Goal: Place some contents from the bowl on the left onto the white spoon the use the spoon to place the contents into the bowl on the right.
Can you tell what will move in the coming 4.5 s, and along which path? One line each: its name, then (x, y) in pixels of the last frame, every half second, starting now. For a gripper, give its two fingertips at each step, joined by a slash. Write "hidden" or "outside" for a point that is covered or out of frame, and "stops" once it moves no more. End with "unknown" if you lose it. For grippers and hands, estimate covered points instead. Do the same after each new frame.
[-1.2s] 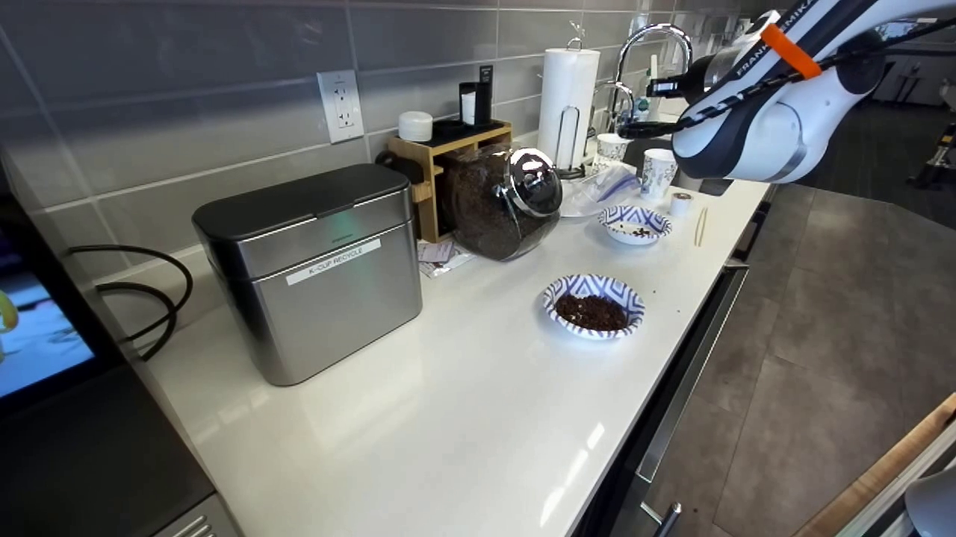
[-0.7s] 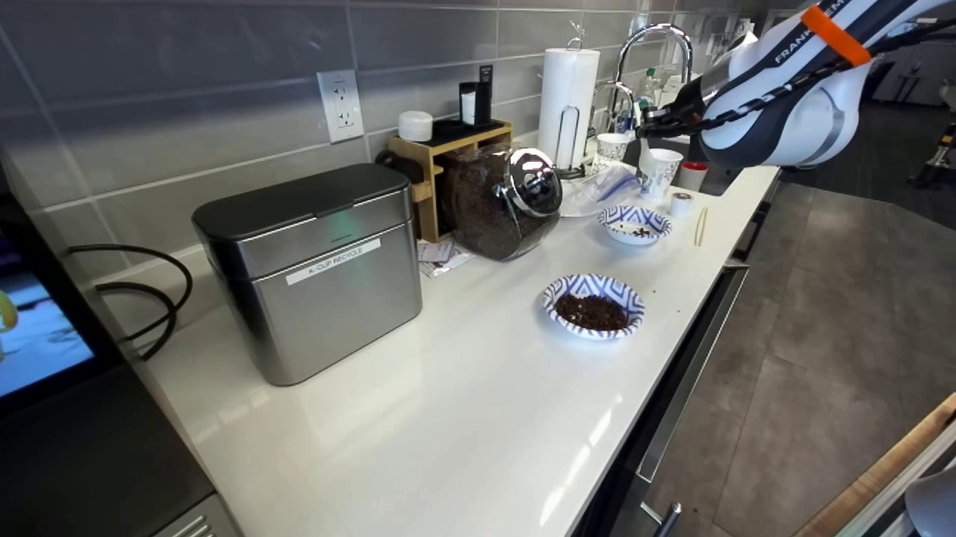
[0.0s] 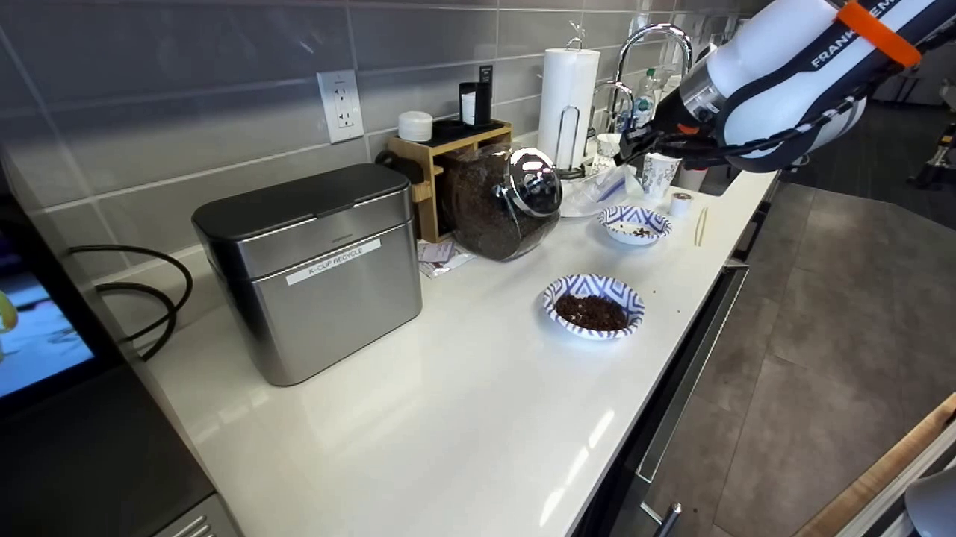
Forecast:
white plastic spoon: (627, 176) (615, 215) (623, 253) (634, 267) (639, 268) stops
gripper: (620, 161)/(615, 161) (602, 200)/(597, 201) (612, 246)/(608, 248) (629, 257)/(625, 259) (637, 259)/(629, 264) (647, 252)/(627, 265) (649, 249)/(628, 263) (660, 256)/(638, 270) (669, 247)/(647, 262) (678, 234)/(655, 249)

